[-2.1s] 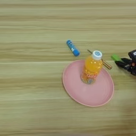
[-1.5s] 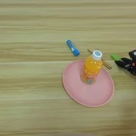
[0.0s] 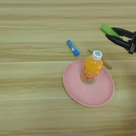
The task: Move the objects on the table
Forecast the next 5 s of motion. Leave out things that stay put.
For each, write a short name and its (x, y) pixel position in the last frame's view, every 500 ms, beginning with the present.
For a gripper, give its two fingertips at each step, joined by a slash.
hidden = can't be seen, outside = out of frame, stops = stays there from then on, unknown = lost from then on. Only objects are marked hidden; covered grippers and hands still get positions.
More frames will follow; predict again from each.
green rectangular block: (110, 32) (112, 35) (110, 49) (104, 63) (95, 76) (95, 88) (94, 91) (92, 91) (92, 91) stops
orange juice bottle: (92, 68) (92, 68) (92, 68) (92, 68) (92, 68) (92, 68) (92, 68) (92, 68) (92, 68) (91, 66) (90, 63)
black robot gripper: (105, 35)/(111, 28) (108, 39)/(113, 30) (107, 54)/(110, 43) (101, 68)/(102, 58) (93, 81)/(92, 71) (94, 92)/(92, 84) (92, 96)/(90, 87) (90, 95)/(89, 87) (91, 97)/(88, 86) (91, 97)/(87, 80) (92, 94)/(87, 70)

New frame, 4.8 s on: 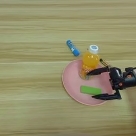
orange juice bottle: (89, 63) (90, 62) (90, 65) (90, 65) (90, 65) (90, 65) (90, 65) (90, 65) (90, 65) (90, 64) (95, 45)
black robot gripper: (92, 97)/(86, 75) (93, 91)/(87, 64) (99, 84)/(93, 55) (105, 66)/(101, 37) (101, 62)/(100, 36) (94, 64)/(95, 40) (88, 69)/(90, 47) (85, 71)/(87, 51) (84, 70)/(86, 53) (84, 68)/(86, 54) (88, 47)/(94, 35)

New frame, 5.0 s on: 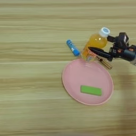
orange juice bottle: (95, 45) (101, 38) (108, 39) (111, 40) (111, 41) stops
black robot gripper: (88, 47)/(94, 35) (94, 37)/(102, 29) (100, 38)/(109, 30) (103, 39)/(113, 31) (103, 39)/(114, 31) (102, 39)/(115, 30) (102, 40)/(117, 29) (102, 31)/(120, 21) (104, 21)/(123, 11) (105, 10)/(126, 2) (93, 17)/(113, 9)

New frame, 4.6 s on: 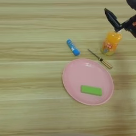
blue glue stick: (73, 48) (73, 48) (73, 48) (73, 48) (73, 48) (73, 48) (73, 48) (73, 47) (73, 46) (75, 39) (79, 29)
black robot gripper: (105, 8)/(126, 0) (90, 19)/(109, 11) (74, 30)/(92, 22) (65, 40)/(81, 33) (65, 50)/(80, 43) (67, 51)/(79, 45) (69, 51)/(77, 47) (70, 50)/(77, 47) (71, 49)/(76, 46) (73, 42)/(78, 39) (76, 33)/(82, 27)

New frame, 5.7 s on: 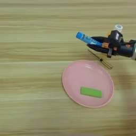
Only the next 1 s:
blue glue stick: (89, 40) (89, 61) (89, 72)
black robot gripper: (87, 45)/(91, 37) (88, 65)/(90, 58) (88, 76)/(90, 69)

